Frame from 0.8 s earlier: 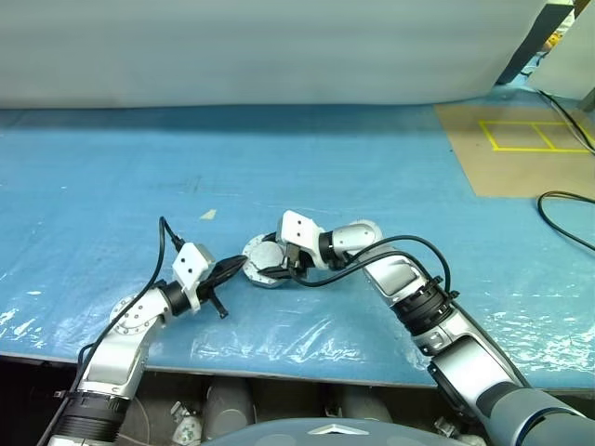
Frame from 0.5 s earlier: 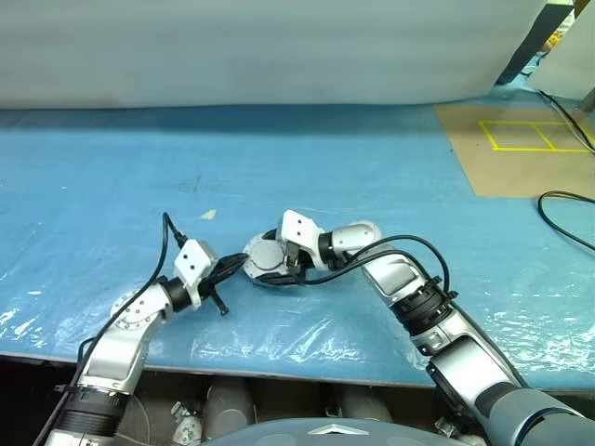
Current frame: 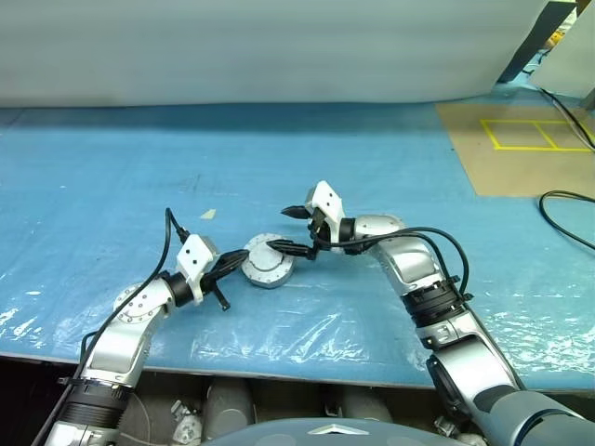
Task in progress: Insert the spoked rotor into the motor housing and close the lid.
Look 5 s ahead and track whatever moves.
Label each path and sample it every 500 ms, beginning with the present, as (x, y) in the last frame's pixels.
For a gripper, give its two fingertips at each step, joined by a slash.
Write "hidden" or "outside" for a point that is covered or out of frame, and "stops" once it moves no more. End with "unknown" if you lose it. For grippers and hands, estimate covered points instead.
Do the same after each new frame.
round gray lid: (267, 257) (266, 257) (263, 238) (263, 197) (258, 186) (249, 184) (246, 186) (243, 189) (209, 187) (189, 193) (175, 197)
gray motor housing: (268, 263) (267, 263) (265, 243) (265, 201) (260, 190) (249, 188) (247, 190) (244, 192) (210, 192) (191, 199) (177, 203)
left gripper: (247, 249)/(250, 252) (246, 248)/(249, 251) (230, 231)/(233, 233) (206, 215)/(210, 216) (223, 192)/(226, 200) (237, 177)/(239, 192) (237, 173)/(238, 188) (237, 169)/(238, 184) (185, 172)/(190, 185) (148, 182)/(156, 193) (116, 193)/(125, 203)
right gripper: (266, 242)/(281, 212) (278, 255)/(282, 257) (269, 235)/(273, 241) (263, 195)/(269, 203) (258, 184)/(264, 194) (249, 181)/(255, 191) (248, 179)/(254, 190) (247, 177)/(253, 190) (252, 173)/(261, 188) (254, 173)/(261, 185) (253, 178)/(258, 184)

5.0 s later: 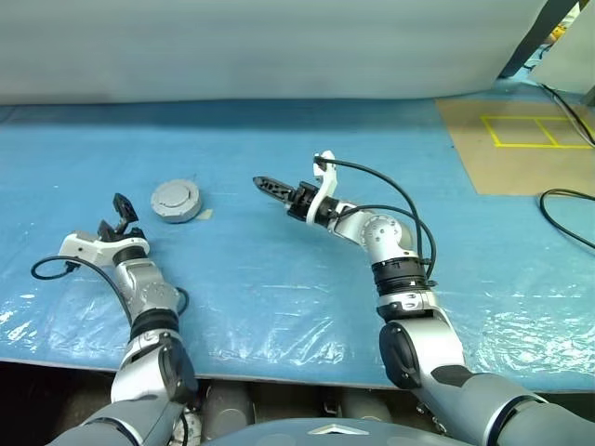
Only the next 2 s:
left gripper: (116, 193)/(125, 203) (179, 195)/(203, 212) (207, 201)/(237, 222) (213, 199)/(243, 223) (217, 195)/(247, 218)
right gripper: (253, 178)/(258, 184) (276, 212)/(294, 196) (288, 219)/(312, 195) (290, 213)/(314, 190) (289, 213)/(313, 189)

